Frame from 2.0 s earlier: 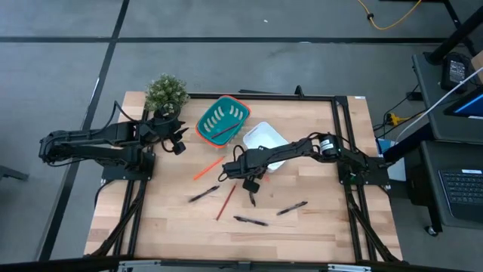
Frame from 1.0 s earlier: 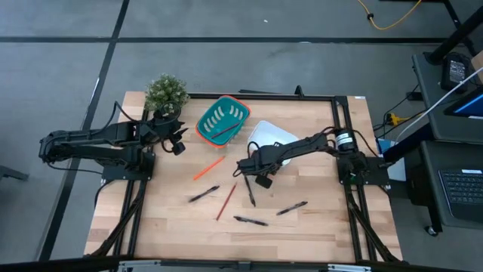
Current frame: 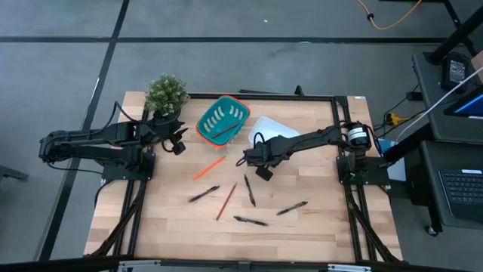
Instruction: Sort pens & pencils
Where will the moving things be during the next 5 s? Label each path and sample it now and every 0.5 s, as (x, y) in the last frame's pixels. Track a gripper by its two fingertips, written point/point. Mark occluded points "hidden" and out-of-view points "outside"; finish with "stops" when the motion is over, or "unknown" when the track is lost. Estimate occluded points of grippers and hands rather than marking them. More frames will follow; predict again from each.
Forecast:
robot's right gripper: (272, 159)/(272, 158) (265, 174)/(266, 173) (261, 180)/(262, 177) (259, 176)/(263, 171) (259, 177)/(263, 172) (260, 176)/(261, 175) (258, 177)/(259, 177) (254, 176)/(254, 176) (252, 174)/(254, 170) stops

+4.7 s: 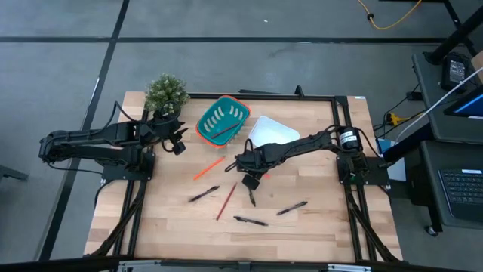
orange pencil: (256, 165) (255, 166) (254, 167) (253, 167) (249, 165) (246, 163) hidden (247, 160) stops
robot's right gripper: (254, 172)/(257, 168) (253, 173)/(256, 169) (253, 173)/(255, 170) (253, 173)/(254, 172) (247, 172)/(248, 172) (245, 167)/(245, 167) (243, 166)/(244, 163) (244, 164)/(246, 159) (244, 162)/(246, 157) (243, 165)/(246, 160) (244, 165)/(245, 164)

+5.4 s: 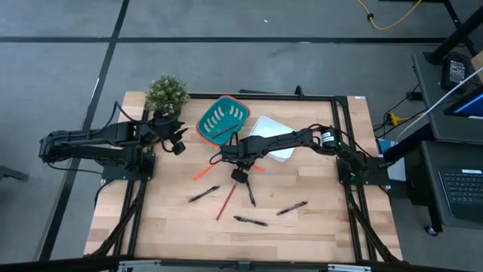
robot's right gripper: (245, 165)/(245, 164) (244, 165)/(244, 164) (244, 165)/(244, 164) (241, 168)/(242, 166) (242, 168)/(242, 168) (245, 172)/(246, 171) (248, 173)/(249, 172) (250, 173)/(250, 172) (249, 171)/(249, 170) (246, 171)/(246, 171) (246, 173)/(247, 171)

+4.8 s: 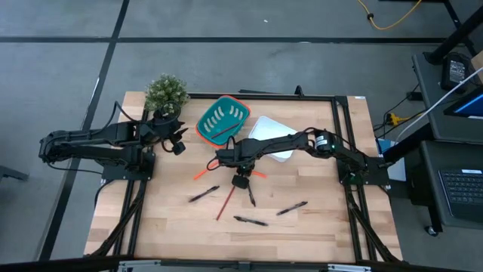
robot's left gripper: (186, 124)/(188, 129) (186, 124)/(188, 129) (186, 124)/(188, 129) (186, 124)/(188, 129) (186, 124)/(188, 129) (186, 124)/(188, 129) (186, 124)/(188, 129) (186, 124)/(188, 129) (186, 124)/(188, 129) (189, 131)/(191, 136) (204, 158)/(204, 164)
robot's right gripper: (245, 172)/(246, 170) (247, 173)/(247, 172) (247, 173)/(247, 172) (246, 169)/(246, 169) (246, 169)/(246, 169) (245, 169)/(246, 169) (246, 169)/(246, 169) (242, 173)/(243, 171) (242, 175)/(243, 171) (244, 172)/(245, 168) (250, 141)/(251, 136)

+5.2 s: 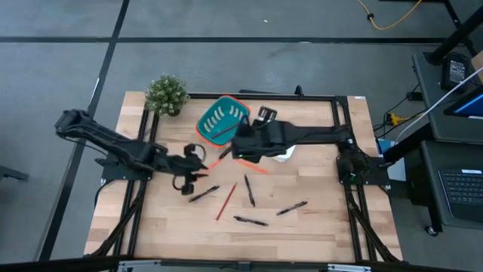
robot's left gripper: (209, 170)/(209, 176) (209, 174)/(210, 179) (207, 168)/(209, 172) (206, 165)/(208, 169) (205, 169)/(207, 173) (205, 171)/(207, 175) (204, 173)/(206, 175) (203, 177)/(204, 178) (202, 178)/(203, 178) (202, 175)/(202, 175) (201, 179)/(201, 179)
robot's right gripper: (253, 129)/(255, 124) (253, 118)/(256, 113) (253, 120)/(255, 115) (252, 122)/(254, 117) (251, 123)/(253, 118) stops

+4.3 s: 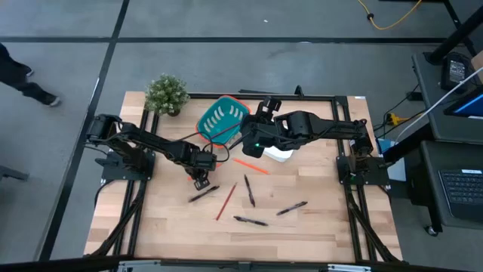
orange pencil: (205, 171) (208, 164) (210, 158) (212, 151) (216, 119) (220, 114) (222, 114) (224, 118) (226, 121) stops
robot's left gripper: (201, 174)/(201, 175) (201, 177)/(202, 177) (203, 179)/(203, 179) (203, 152)/(203, 153) (212, 121)/(212, 122) (214, 119)/(215, 119) (215, 117)/(215, 118) (214, 117)/(216, 119) (204, 136)/(206, 139) (228, 160)/(227, 163) (240, 162)/(239, 165)
robot's right gripper: (248, 122)/(250, 117) (248, 122)/(250, 117) (246, 122)/(248, 117) (246, 122)/(248, 117) (246, 121)/(248, 116) (246, 121)/(248, 116) (246, 121)/(248, 116) (246, 121)/(248, 116) (252, 106)/(255, 101) (261, 88)/(265, 84) (264, 80)/(268, 75)

